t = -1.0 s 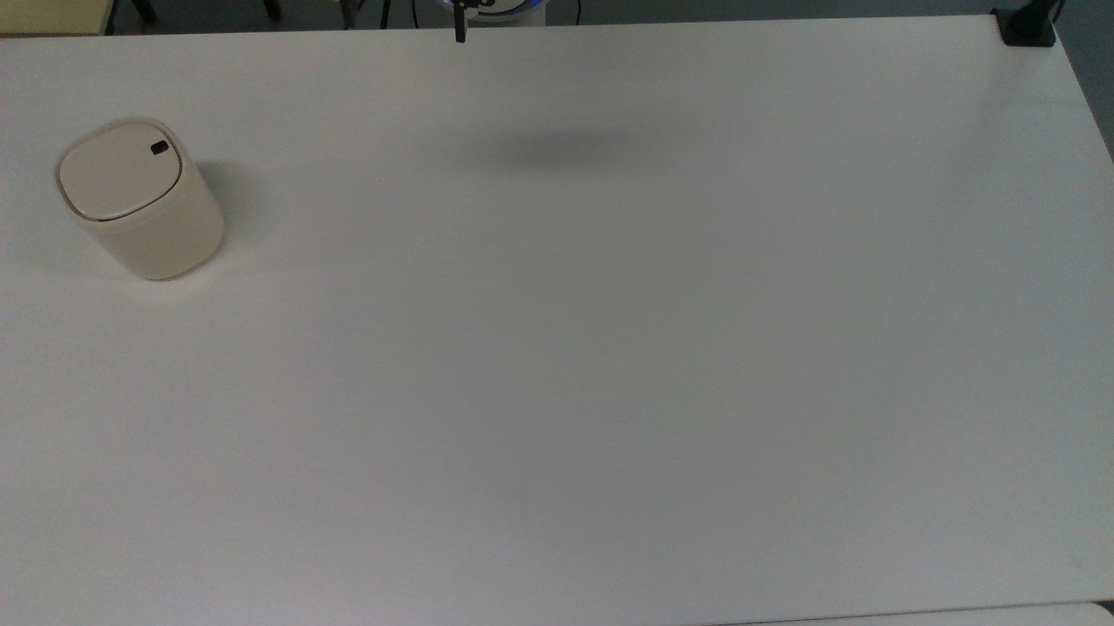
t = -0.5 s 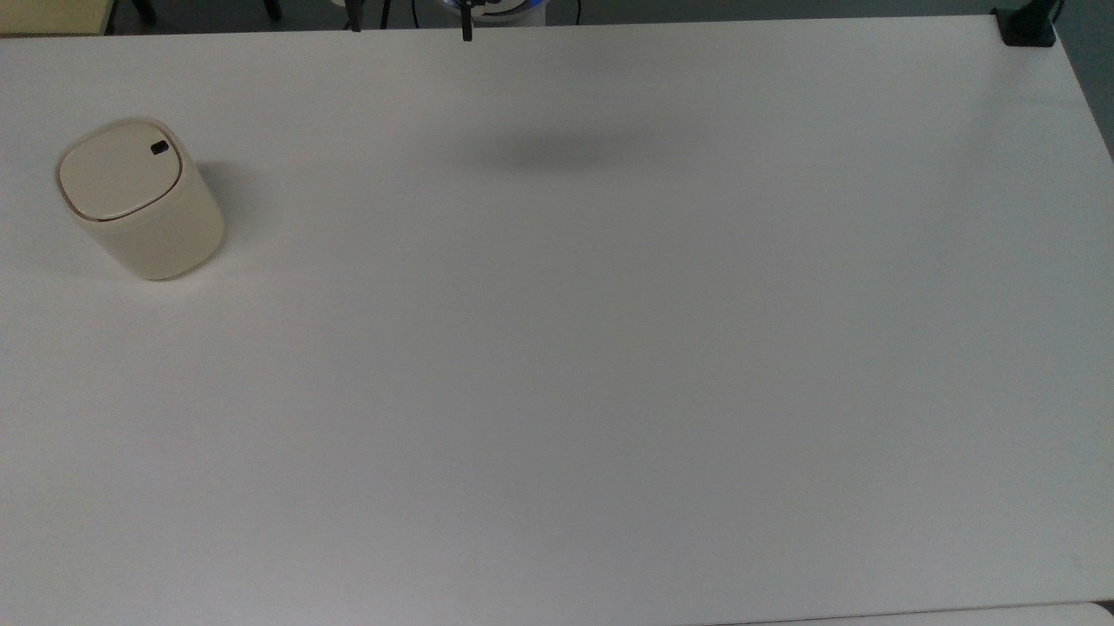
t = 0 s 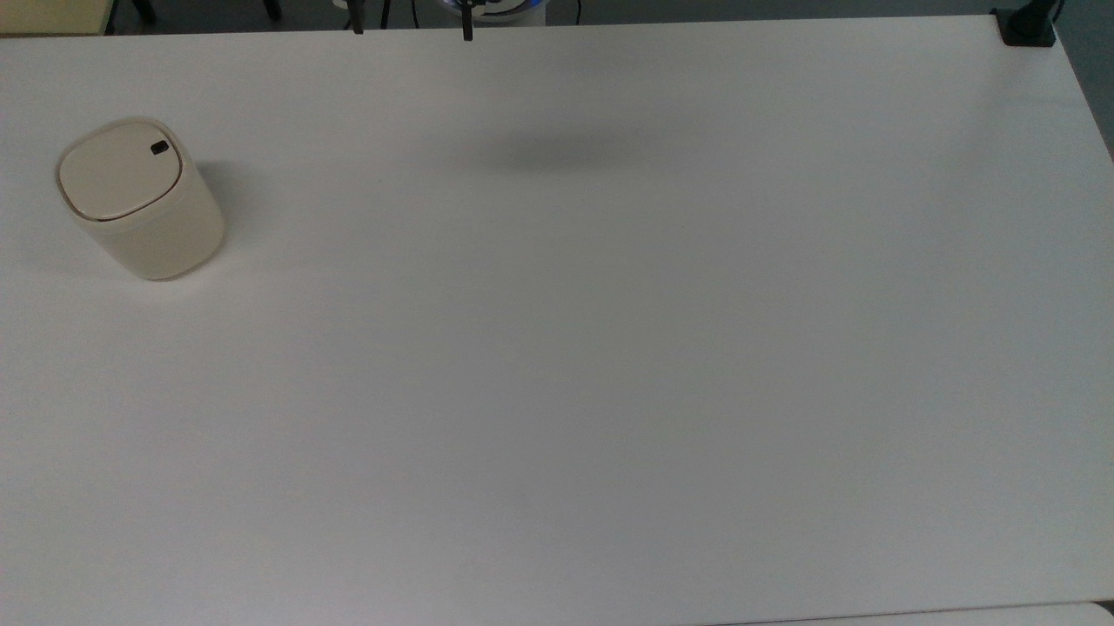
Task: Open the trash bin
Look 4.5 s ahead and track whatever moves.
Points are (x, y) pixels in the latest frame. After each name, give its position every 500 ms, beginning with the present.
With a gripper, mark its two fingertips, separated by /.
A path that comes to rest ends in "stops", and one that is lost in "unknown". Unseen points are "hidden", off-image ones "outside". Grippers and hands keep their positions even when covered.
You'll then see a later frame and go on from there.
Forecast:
gripper: (367, 24)/(467, 28) (407, 37)/(430, 38) (324, 35)/(325, 35) (195, 86)/(195, 87) (142, 142)/(143, 142) (149, 155)/(150, 155) (196, 136)/(197, 136) (321, 119)/(322, 119) (411, 78)/(413, 78) (406, 65)/(453, 66)

